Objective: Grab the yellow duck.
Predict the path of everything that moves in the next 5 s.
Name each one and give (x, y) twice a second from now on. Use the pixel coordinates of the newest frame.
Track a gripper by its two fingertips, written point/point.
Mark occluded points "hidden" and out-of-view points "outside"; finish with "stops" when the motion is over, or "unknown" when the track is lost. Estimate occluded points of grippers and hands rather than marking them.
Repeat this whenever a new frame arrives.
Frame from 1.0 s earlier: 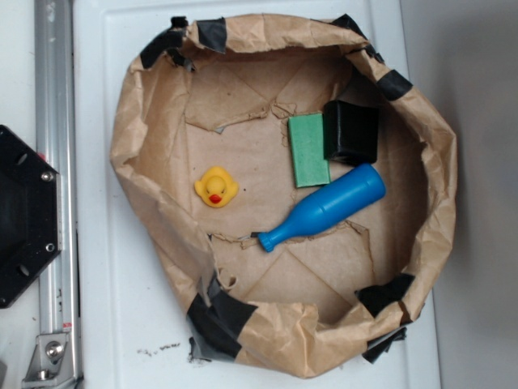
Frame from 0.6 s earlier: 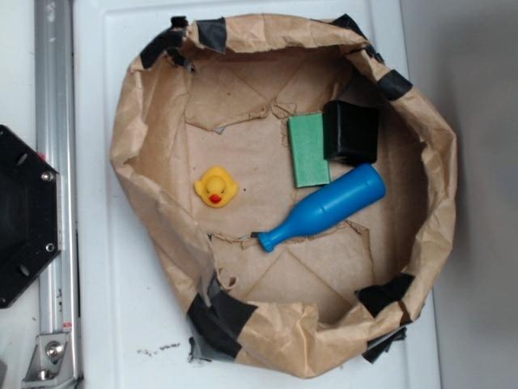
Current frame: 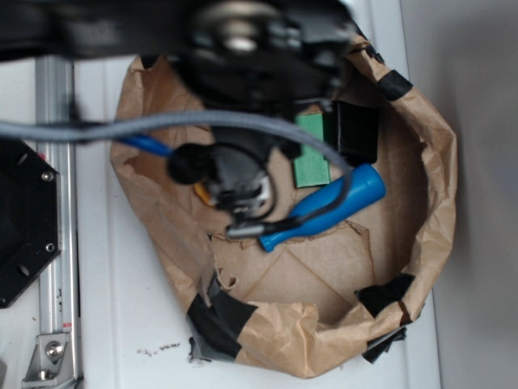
black robot gripper: (248, 204)/(243, 93) (257, 205)/(255, 102) (246, 218)/(243, 107) (213, 227)/(214, 109) (208, 210)/(208, 100) (224, 203)/(221, 100) (217, 217)/(217, 113) (220, 229)/(224, 124) (219, 231)/(229, 130) (217, 240)/(222, 135) (196, 247)/(201, 146)

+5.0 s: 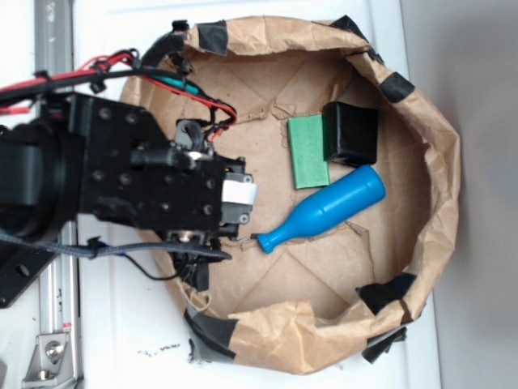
yellow rubber duck: hidden (217, 181) (221, 177) (226, 178) (229, 179) hidden hidden (232, 179) (232, 179) hidden hidden
black robot gripper: (196, 247)/(201, 146) (198, 225)/(201, 126) (209, 214)/(212, 120) (214, 213)/(218, 127) (217, 216)/(221, 131) (217, 218)/(222, 133) (230, 220)/(232, 138) (233, 214)/(234, 148) (233, 199)/(235, 164) (249, 195)/(250, 160) (265, 192)/(265, 156)

